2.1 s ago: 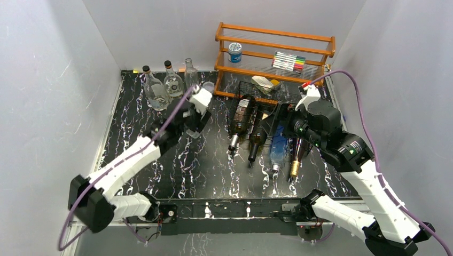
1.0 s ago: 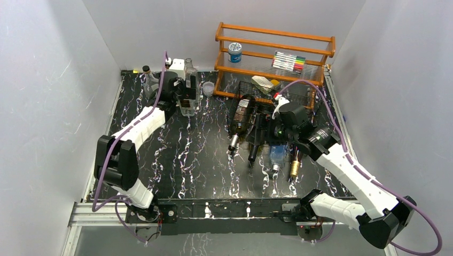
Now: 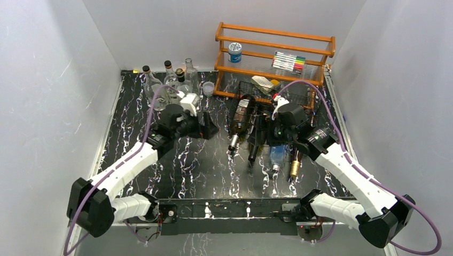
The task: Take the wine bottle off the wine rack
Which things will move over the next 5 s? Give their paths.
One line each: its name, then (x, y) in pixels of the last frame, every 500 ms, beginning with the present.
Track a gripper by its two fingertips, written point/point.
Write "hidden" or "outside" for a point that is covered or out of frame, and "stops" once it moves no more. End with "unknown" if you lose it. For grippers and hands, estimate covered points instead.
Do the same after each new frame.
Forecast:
dark wine bottle with brown label: (241, 120) (241, 120) (241, 120) (241, 120) (239, 124) (233, 134) (223, 144) (214, 152) (212, 152) (210, 150) (209, 146)
robot's left gripper: (202, 126)/(219, 129) (223, 144)/(236, 146) (230, 148)/(239, 148) (235, 144)/(240, 144) (233, 147)/(236, 147) (225, 156)/(229, 156) (211, 167)/(216, 167) (202, 172)/(206, 172) (199, 172)/(204, 171) (196, 161)/(211, 159) (188, 136)/(206, 139)
robot's right gripper: (248, 139)/(267, 138) (251, 139)/(270, 138) (253, 139)/(272, 138) (253, 139)/(272, 138) (252, 137)/(272, 136) (247, 135)/(267, 133) (227, 154)/(240, 140) (221, 167)/(221, 144) (212, 164)/(207, 144) (205, 160)/(205, 142) (203, 148)/(210, 131)

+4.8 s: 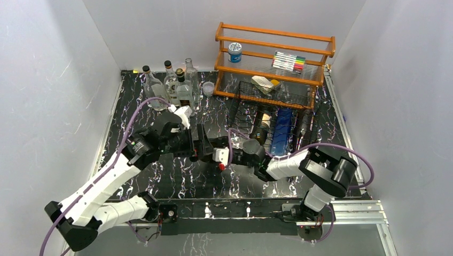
dark wine bottle with brown label: (209, 149) (209, 142) (210, 139) (211, 138) (188, 128) (169, 114) (167, 104) (167, 100) stops
robot's left gripper: (195, 152)/(215, 150) (192, 135)/(206, 139) (205, 123)/(211, 126) (204, 119)/(209, 121) (175, 105)/(182, 105) (158, 93)/(164, 91) (158, 83)/(163, 82) (153, 84)/(173, 81) (162, 107)/(180, 100) (213, 135)/(228, 135) (244, 154)/(257, 157)
robot's right gripper: (204, 158)/(206, 140) (203, 145)/(211, 128) (202, 142)/(211, 127) (206, 145)/(217, 126) (228, 150)/(240, 129) (241, 151)/(255, 133) (242, 150)/(259, 135) (245, 143)/(265, 134) (250, 141)/(270, 135) (250, 141)/(271, 134) (257, 139)/(278, 133)

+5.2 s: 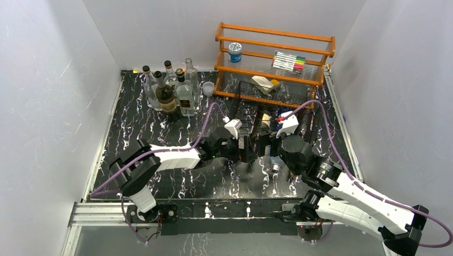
dark green wine bottle with cream label: (259, 133) (259, 133) (258, 134) (248, 146) (231, 151) (213, 155) (210, 152) (211, 146) (213, 143) (203, 139) (178, 123)
robot's left gripper: (242, 154)/(257, 156) (251, 153)/(258, 154) (247, 157)/(251, 158) (232, 163)/(236, 164) (208, 172)/(213, 172) (197, 175)/(203, 175) (194, 173)/(199, 173) (190, 148)/(207, 150) (200, 127)/(215, 131) (211, 124)/(217, 126) (188, 109)/(194, 109)
robot's right gripper: (256, 139)/(277, 133) (259, 140)/(280, 134) (257, 141)/(277, 132) (244, 153)/(258, 137) (231, 163)/(236, 142) (221, 169)/(220, 148) (204, 167)/(200, 147) (200, 160)/(204, 140) (202, 151)/(212, 134) (205, 151)/(216, 135) (212, 151)/(224, 134)

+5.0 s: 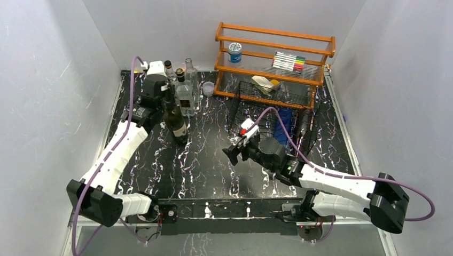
dark green wine bottle with cream label: (176, 122) (153, 111) (149, 102) stops
blue square bottle: (280, 139) (280, 139) (280, 139) (280, 139) (280, 139) (280, 139) (280, 139) (280, 139) (280, 139) (279, 140) (266, 156)
robot's left gripper: (164, 97)/(170, 96) (134, 89)/(139, 87) (134, 81)/(140, 78) (129, 83)/(149, 74) (144, 100)/(163, 92) (208, 139)/(224, 139) (247, 158)/(264, 162) (269, 154)/(286, 159) (274, 153)/(288, 157) (265, 160)/(277, 163) (244, 170)/(255, 173)
robot's right gripper: (223, 148)/(238, 134) (232, 148)/(249, 135) (236, 148)/(253, 135) (238, 150)/(255, 137) (241, 148)/(259, 136) (246, 142)/(265, 131) (256, 129)/(277, 118) (263, 126)/(286, 117) (266, 126)/(289, 117) (266, 127)/(289, 118) (255, 138)/(274, 124)

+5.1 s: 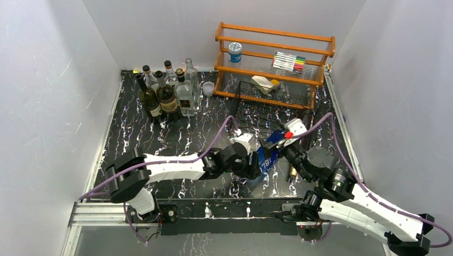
blue square bottle: (264, 158) (226, 162) (222, 165) (220, 167) (223, 162) (227, 152) (226, 145) (207, 134) (187, 117) (182, 108) (180, 106)
robot's left gripper: (248, 169)/(260, 172) (211, 174)/(224, 174) (201, 176)/(215, 176) (202, 175)/(216, 176) (205, 144)/(229, 147) (205, 134)/(228, 140) (219, 128)/(234, 134) (186, 109)/(201, 111) (172, 92)/(186, 92) (172, 88)/(186, 89) (167, 87)/(188, 89)
robot's right gripper: (258, 136)/(278, 123) (238, 164)/(244, 142) (226, 175)/(224, 154) (215, 173)/(213, 157) (217, 163)/(222, 146) (221, 150)/(231, 137) (223, 149)/(234, 136) (227, 148)/(242, 130) (240, 150)/(256, 133) (242, 151)/(257, 135) (240, 154)/(254, 137)

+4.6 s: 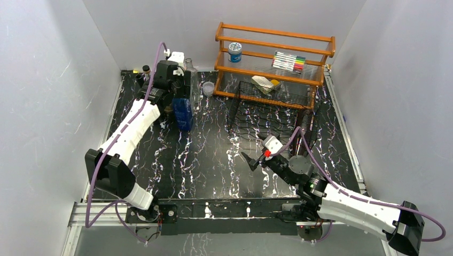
dark red wine bottle with gold foil: (300, 141) (300, 141) (300, 141) (300, 141) (301, 141) (303, 141) (302, 142) (298, 145) (288, 150) (276, 157) (258, 167)
robot's left gripper: (172, 88)/(186, 89) (168, 88)/(187, 90) (162, 86)/(186, 87) (188, 107)/(206, 106) (246, 149)/(264, 156) (282, 162)/(299, 171) (292, 163)/(306, 169) (292, 163)/(300, 167) (280, 166)/(287, 169) (267, 170)/(272, 173) (248, 175)/(253, 178)
robot's right gripper: (242, 151)/(257, 135) (240, 155)/(255, 137) (247, 138)/(267, 127) (272, 112)/(296, 110) (285, 101)/(310, 102) (287, 100)/(312, 102) (290, 103)/(315, 104) (289, 106)/(314, 106) (285, 109)/(310, 108) (282, 109)/(305, 108) (273, 115)/(295, 110)

